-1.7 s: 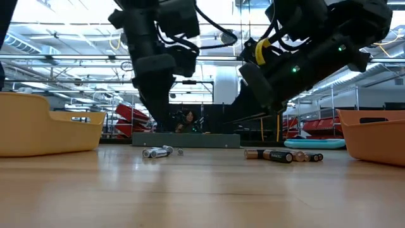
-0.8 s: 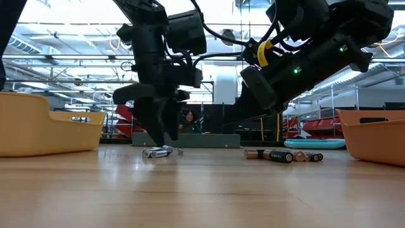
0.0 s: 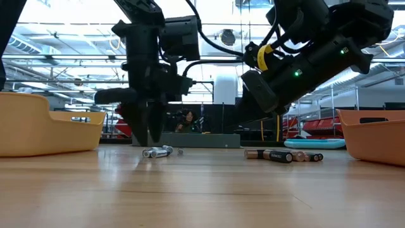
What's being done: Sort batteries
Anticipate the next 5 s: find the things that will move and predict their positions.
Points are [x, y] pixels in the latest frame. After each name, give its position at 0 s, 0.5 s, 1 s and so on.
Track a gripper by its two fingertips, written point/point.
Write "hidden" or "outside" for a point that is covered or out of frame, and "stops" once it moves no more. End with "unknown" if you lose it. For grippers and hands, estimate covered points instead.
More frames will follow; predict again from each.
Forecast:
robot's left gripper: [155, 142]/[144, 146] [157, 143]/[144, 147] [154, 155]/[143, 159] [143, 148]/[142, 149] [93, 101]/[92, 101] [67, 114]/[65, 114] [103, 99]/[101, 99] [161, 110]/[153, 113] [176, 121]/[162, 127] [179, 131]/[161, 136] [173, 139]/[157, 143]
robot's right gripper: [224, 125]/[229, 125] [224, 128]/[230, 127] [225, 128]/[231, 128] [226, 128]/[231, 127] [228, 126]/[234, 126] [228, 126]/[234, 126] [228, 126]/[234, 126] [227, 117]/[232, 117] [232, 115]/[238, 116] [240, 107]/[244, 109] [243, 100]/[247, 102]

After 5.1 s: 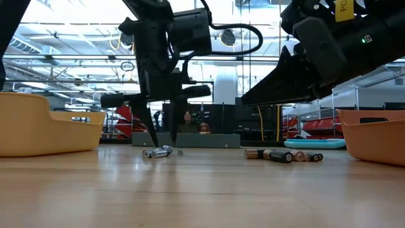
silver and black battery: [168, 149] [163, 149] [144, 134] [91, 111] [59, 113] hidden hidden hidden hidden hidden hidden
silver and black battery: [152, 151] [151, 152] [144, 153] [146, 153] [149, 153] stops
robot's left gripper: [172, 143]/[156, 147] [166, 153]/[156, 155] [164, 140]/[161, 141] [70, 105]/[67, 104] [51, 118]/[43, 118] [56, 117]/[48, 118] [116, 99]/[111, 101] [155, 124]/[154, 125] [174, 127]/[180, 123] [176, 143]/[186, 140] [174, 143]/[184, 141]
robot's right gripper: [243, 100]/[247, 102] [244, 100]/[248, 102] [243, 102]/[247, 104] [243, 103]/[247, 104] [242, 100]/[247, 102] [242, 99]/[246, 101] [230, 88]/[235, 91] [234, 100]/[239, 102] [235, 99]/[240, 100] [236, 93]/[241, 93] [232, 94]/[237, 94]

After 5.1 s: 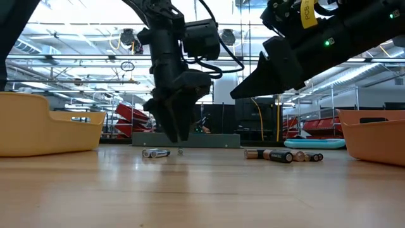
small copper and black battery: [180, 152] [180, 152] [180, 152] [180, 152] [180, 152] [178, 152] [155, 132] [127, 106] [81, 110] [64, 116] hidden
robot's left gripper: [173, 142]/[184, 140] [173, 144]/[177, 143] [182, 139]/[166, 144] [198, 136]/[177, 143] [193, 143]/[171, 148] [180, 157]/[171, 158] [172, 154]/[171, 154] [141, 105]/[140, 105] [88, 108]/[88, 108] [71, 117]/[71, 117] [76, 117]/[74, 117]
robot's right gripper: [232, 94]/[237, 93] [231, 93]/[236, 92] [231, 93]/[236, 92] [232, 94]/[237, 93] [233, 96]/[238, 95] [234, 97]/[239, 97] [235, 97]/[240, 97] [237, 99]/[242, 99] [239, 99]/[244, 99] stops

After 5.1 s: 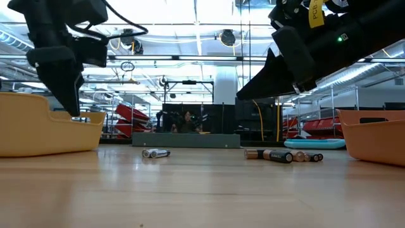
silver and black battery: [160, 153] [160, 153] [160, 153] [161, 153] [169, 154] [185, 155] [203, 156] [224, 157] [247, 158] [273, 160] [274, 160]
silver and black battery: [149, 153] [149, 153] [149, 153] [149, 153] [124, 153] [94, 154] [72, 155] [79, 154] [122, 152] [137, 153] [137, 153]
robot's left gripper: [78, 116]/[76, 115] [128, 109]/[128, 104] [140, 136]/[148, 131] [144, 144]/[152, 145] [139, 150]/[146, 154] [104, 133]/[86, 136] [89, 144]/[56, 152] [64, 161]/[60, 161] [94, 128]/[94, 128] [115, 88]/[113, 88] [128, 139]/[119, 150]
robot's right gripper: [238, 96]/[243, 96] [228, 104]/[234, 103] [221, 103]/[226, 100] [221, 104]/[226, 100] [220, 105]/[226, 101] [220, 105]/[225, 102] [217, 101]/[223, 99] [217, 101]/[223, 99] [243, 108]/[239, 105] [289, 133]/[278, 129] [306, 146]/[290, 137]

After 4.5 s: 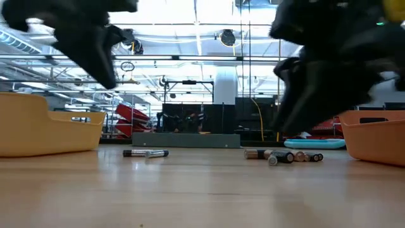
silver and black battery: [273, 160] [274, 160] [275, 160] [275, 160] [274, 160] [269, 161] [219, 111] [193, 79] [202, 72] [222, 148] [237, 150]
robot's left gripper: [115, 88]/[113, 88] [128, 139]/[119, 150] [132, 137]/[122, 152] [129, 144]/[118, 160] [130, 143]/[118, 158] [132, 141]/[117, 157] [155, 103]/[149, 121] [188, 63]/[191, 80] [205, 45]/[211, 61] [204, 51]/[210, 70] [207, 112]/[207, 119]
robot's right gripper: [289, 133]/[278, 129] [306, 146]/[290, 137] [285, 143]/[272, 137] [286, 158]/[272, 150] [280, 162]/[267, 157] [270, 173]/[268, 173] [200, 117]/[200, 117] [195, 57]/[195, 57] [203, 47]/[203, 47] [204, 55]/[204, 55] [230, 79]/[232, 81]

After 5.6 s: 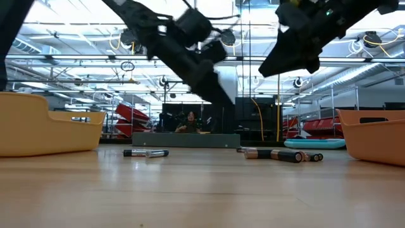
silver and black battery: [247, 150] [251, 149] [255, 149] [257, 149] stops
robot's left gripper: [232, 108]/[234, 107] [254, 137]/[259, 140] [257, 144]/[265, 146] [260, 147]/[266, 150] [266, 132]/[268, 140] [264, 128]/[269, 132] [254, 135]/[258, 138] [226, 108]/[230, 108] [205, 101]/[208, 100] [189, 117]/[191, 116] [188, 120]/[187, 120]
robot's right gripper: [259, 72]/[262, 75] [269, 57]/[272, 61] [274, 49]/[277, 53] [273, 49]/[277, 53] [274, 48]/[277, 52] [267, 44]/[270, 49] [272, 77]/[275, 79] [260, 113]/[263, 114] [252, 138]/[256, 138] [249, 153]/[252, 152] [251, 154]/[252, 154]

